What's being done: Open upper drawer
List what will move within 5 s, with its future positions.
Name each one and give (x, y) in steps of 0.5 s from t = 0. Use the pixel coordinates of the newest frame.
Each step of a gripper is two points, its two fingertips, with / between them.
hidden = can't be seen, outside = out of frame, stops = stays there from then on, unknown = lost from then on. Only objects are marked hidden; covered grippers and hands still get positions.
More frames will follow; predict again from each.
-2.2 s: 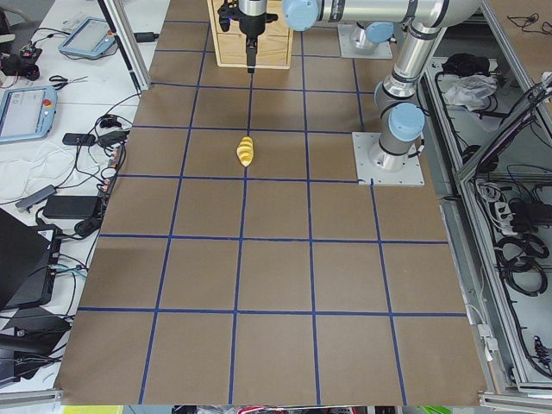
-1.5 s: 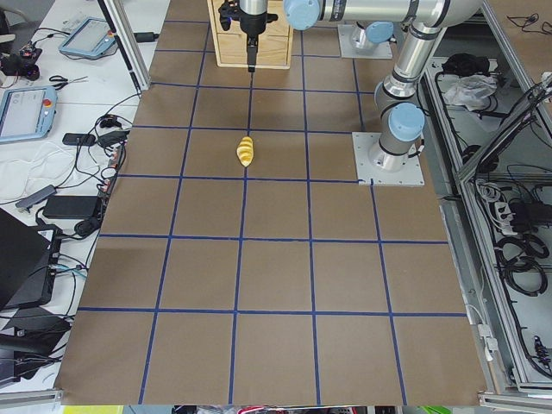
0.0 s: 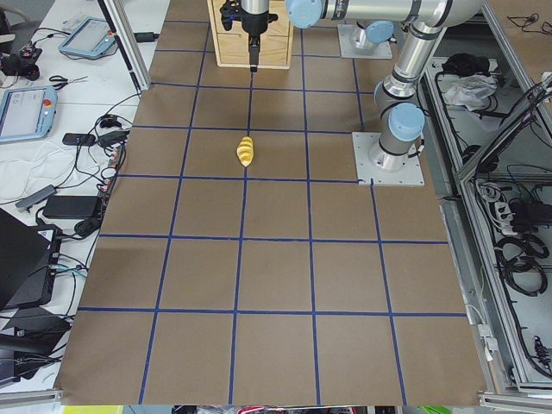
robot's left gripper: (255, 73)/(255, 54) (250, 72)/(250, 53) (241, 58)/(241, 37) (236, 49)/(237, 27) (239, 44)/(240, 23) (242, 37)/(245, 16) (245, 36)/(249, 16) (248, 35)/(252, 15) (250, 38)/(254, 18) stops

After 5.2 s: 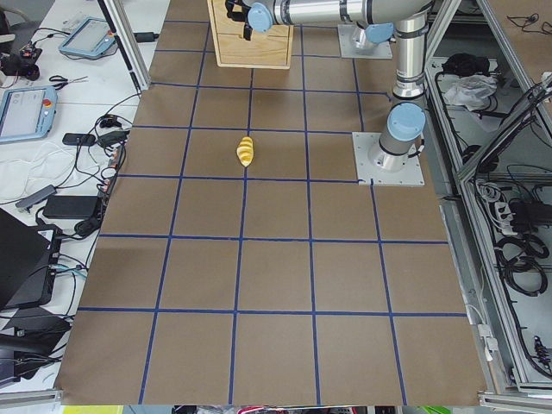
wooden upper drawer with black handle: (251, 8) (251, 8) (251, 8) (251, 9) (251, 10) (251, 11) (251, 13) (251, 15) (250, 18) (250, 20) (250, 22)
robot's left gripper: (249, 40)/(253, 21) (248, 41)/(253, 22) (247, 43)/(252, 25) (247, 43)/(251, 24) (246, 43)/(251, 25) (245, 46)/(249, 27) (244, 47)/(249, 29) (243, 50)/(247, 32) (241, 52)/(245, 34) (239, 55)/(243, 37) (238, 58)/(243, 40)

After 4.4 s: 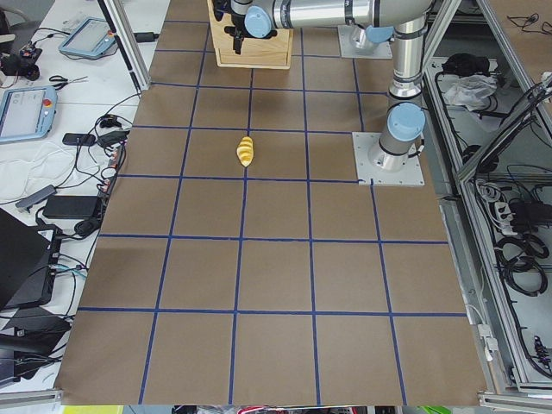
wooden upper drawer with black handle: (250, 20) (250, 22) (250, 24) (250, 27) (250, 29) stops
robot's left gripper: (239, 55)/(244, 37) (238, 57)/(243, 40) (238, 60)/(243, 42) (237, 62)/(243, 44) (237, 62)/(244, 46) (235, 65)/(243, 49) (234, 66)/(243, 50) (239, 56)/(248, 39) (240, 51)/(246, 34) (246, 65)/(248, 48) (253, 73)/(254, 56)

